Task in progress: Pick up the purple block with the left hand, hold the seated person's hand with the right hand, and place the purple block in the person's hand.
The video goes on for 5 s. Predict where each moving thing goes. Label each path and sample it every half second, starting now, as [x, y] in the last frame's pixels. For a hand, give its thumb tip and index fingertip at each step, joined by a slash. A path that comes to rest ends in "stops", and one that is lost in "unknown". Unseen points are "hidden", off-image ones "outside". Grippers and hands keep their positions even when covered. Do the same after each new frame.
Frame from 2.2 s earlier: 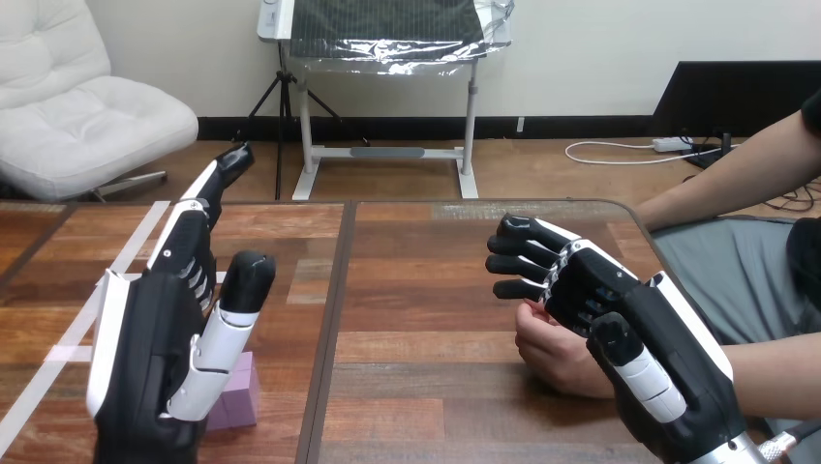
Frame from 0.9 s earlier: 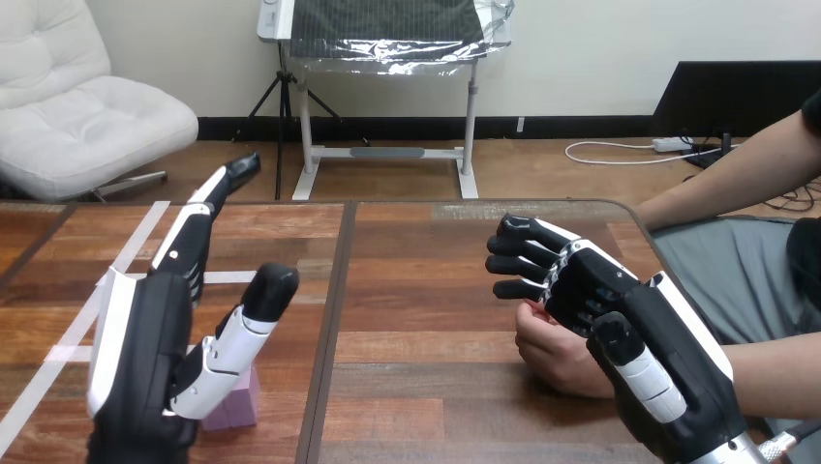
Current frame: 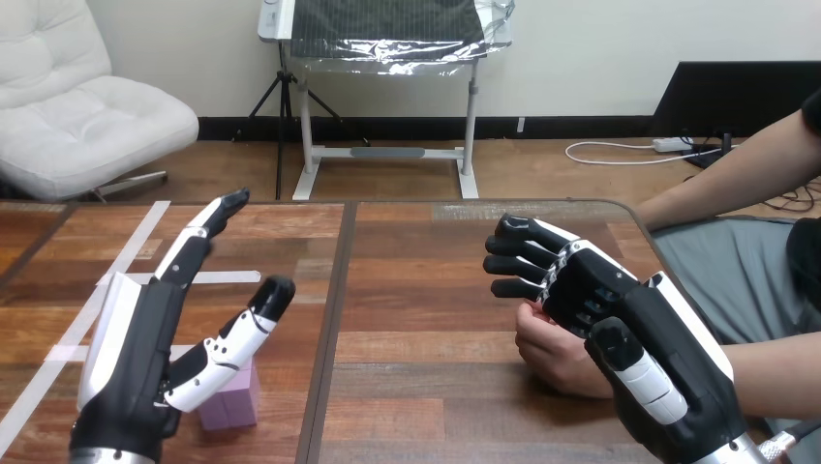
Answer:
left robot hand: [286, 281]/[246, 194] [289, 302]/[249, 217] [289, 324]/[251, 243] [285, 347]/[253, 273] [286, 361]/[256, 291] [287, 375]/[260, 308] [285, 386]/[259, 319] [282, 397]/[258, 326] [277, 405]/[256, 329] [272, 408]/[255, 333] [273, 407]/[257, 342]
right robot hand: [603, 324]/[496, 227] [602, 326]/[496, 227] [603, 326]/[495, 224] [605, 323]/[494, 217] [608, 322]/[494, 216] [610, 322]/[495, 215] [614, 322]/[496, 215] stops

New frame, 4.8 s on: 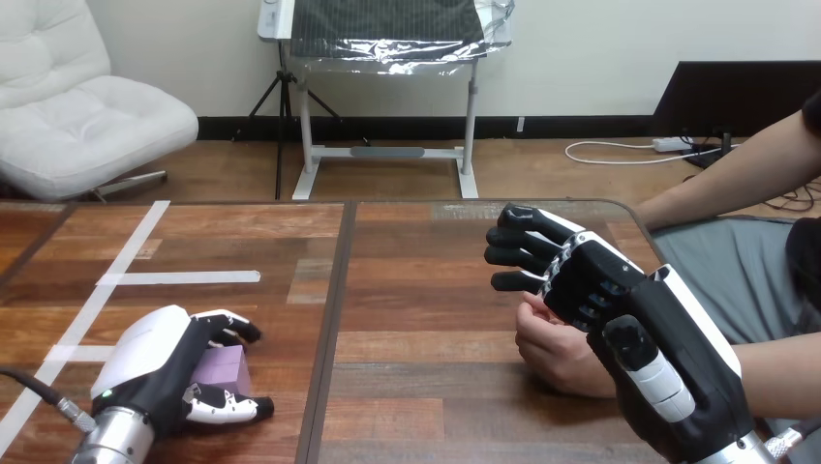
purple block: [217, 382] [212, 387] [208, 392] [206, 394] [207, 392] [209, 386] [210, 370] [210, 350] [212, 332] [216, 326] [219, 326]
left robot hand: [273, 408]/[258, 338] [272, 407]/[255, 347] [271, 406]/[252, 355] [272, 404]/[250, 360] [274, 403]/[251, 359] [278, 396]/[255, 352] [280, 379]/[257, 334] [282, 360]/[258, 314] [287, 344]/[261, 296] [294, 336]/[267, 287] [298, 335]/[270, 287]
right robot hand: [620, 323]/[499, 215] [621, 322]/[501, 215] [622, 321]/[503, 214] [622, 319]/[505, 214] [621, 315]/[507, 213] [621, 308]/[507, 206] [621, 304]/[507, 201] [616, 304]/[506, 202] [596, 309]/[499, 208] [565, 321]/[498, 218] [555, 330]/[521, 222]

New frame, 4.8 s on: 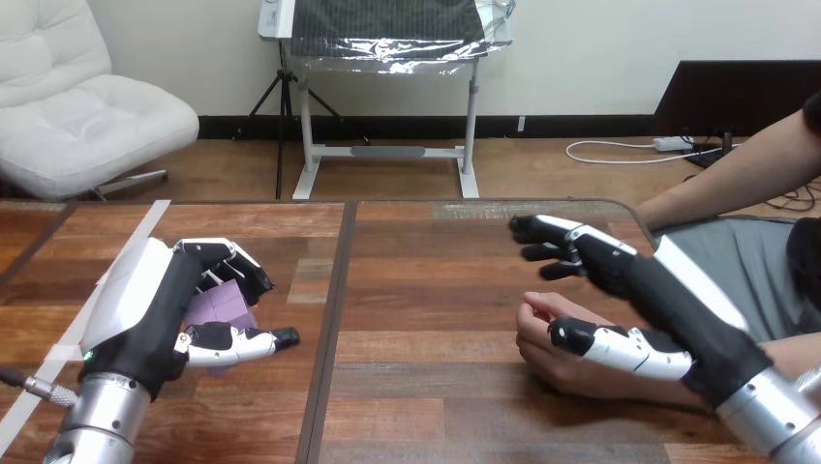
right robot hand: [552, 331]/[511, 224] [561, 330]/[537, 218] [579, 338]/[564, 225] [598, 351]/[592, 238] [620, 374]/[616, 260] [640, 397]/[633, 281] [647, 408]/[631, 287] [653, 418]/[628, 294] [662, 424]/[627, 305] [670, 431]/[626, 314] [673, 432]/[630, 322]

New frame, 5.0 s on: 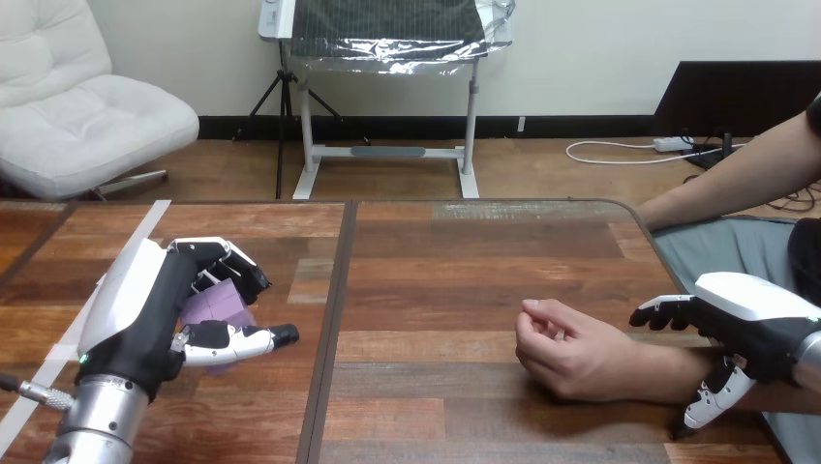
right robot hand: [673, 432]/[630, 322] [673, 432]/[631, 329] [671, 432]/[635, 336] [667, 433]/[636, 340] [666, 433]/[638, 342] [664, 430]/[638, 342] [660, 426]/[637, 341] [656, 424]/[636, 341] stops

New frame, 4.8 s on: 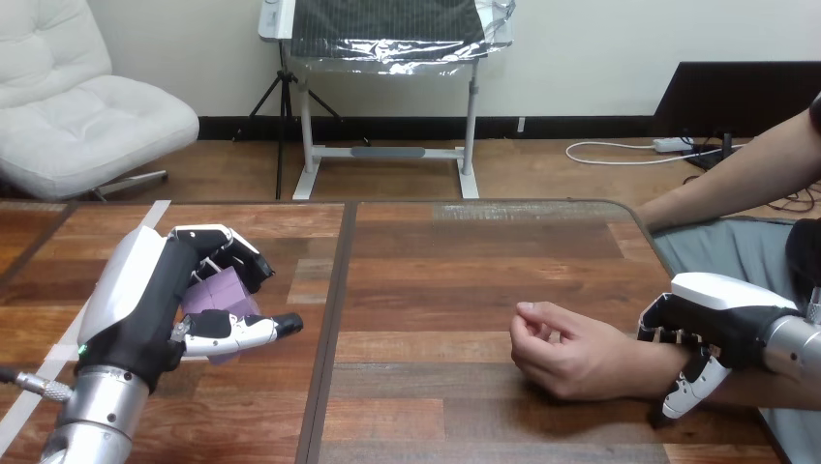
purple block: [221, 315] [225, 306] [235, 292] [259, 275] [286, 264] [310, 260] [333, 256] [362, 257] [384, 254] [390, 252] [396, 251]
left robot hand: [301, 323]/[273, 274] [305, 312]/[275, 264] [313, 297]/[283, 251] [334, 280]/[305, 235] [359, 271]/[331, 225] [379, 266]/[353, 222] [400, 260]/[375, 218] [430, 262]/[405, 220] [450, 258]/[426, 215] [457, 257]/[432, 214] [463, 257]/[439, 214]
right robot hand: [653, 423]/[639, 342] [650, 421]/[634, 338] [643, 416]/[627, 332] [631, 406]/[615, 321] [615, 397]/[598, 312] [593, 390]/[575, 305] [571, 383]/[552, 297] [554, 381]/[533, 293] [544, 378]/[522, 288] [546, 378]/[525, 287] [550, 379]/[529, 289]
person's hand: [518, 308]/[516, 319] [517, 309]/[503, 322] [514, 305]/[483, 325] [507, 289]/[455, 329] [495, 271]/[427, 331] [477, 251]/[399, 325] [459, 231]/[371, 319] [437, 223]/[346, 307] [423, 217]/[353, 281] [420, 222]/[360, 276] [423, 227]/[367, 276]

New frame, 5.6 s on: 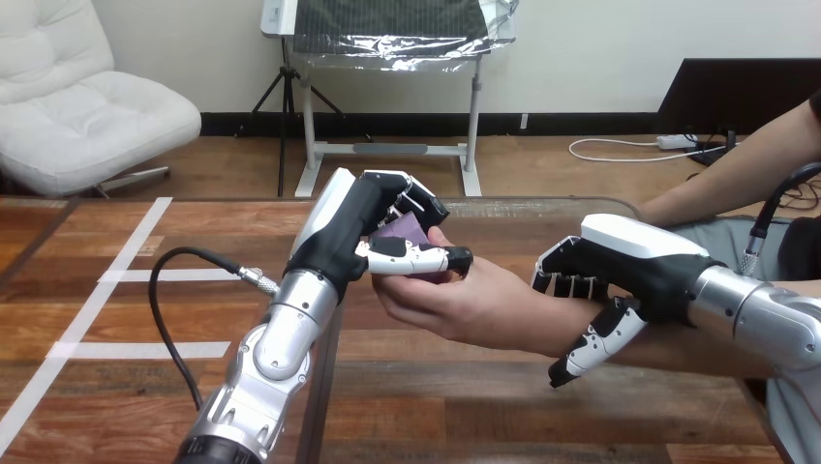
purple block: [404, 253] [408, 254] [411, 252] [415, 250] [416, 250] [418, 251] [421, 255] [424, 254] stops
left robot hand: [472, 259]/[448, 215] [476, 260]/[453, 218] [482, 253]/[459, 207] [488, 246]/[465, 196] [486, 224]/[464, 186] [476, 204]/[464, 189] [468, 212]/[460, 198] [449, 220]/[443, 198] [414, 220]/[416, 194] [370, 214]/[381, 184] [341, 209]/[357, 176]
right robot hand: [553, 382]/[534, 292] [555, 385]/[536, 295] [555, 386]/[536, 296] [555, 387]/[536, 297] [550, 386]/[534, 296] [534, 379]/[527, 290] [521, 367]/[513, 276] [521, 338]/[508, 249] [529, 308]/[508, 224] [545, 278]/[512, 202] [561, 261]/[516, 190]
person's hand: [431, 228]/[375, 276] [436, 231]/[378, 277] [439, 231]/[382, 275] [442, 232]/[385, 273] [442, 235]/[386, 271] [442, 235]/[387, 270] [446, 238]/[390, 272] [448, 235]/[389, 265] [448, 232]/[388, 260] [449, 228]/[387, 256] [450, 227]/[387, 254]

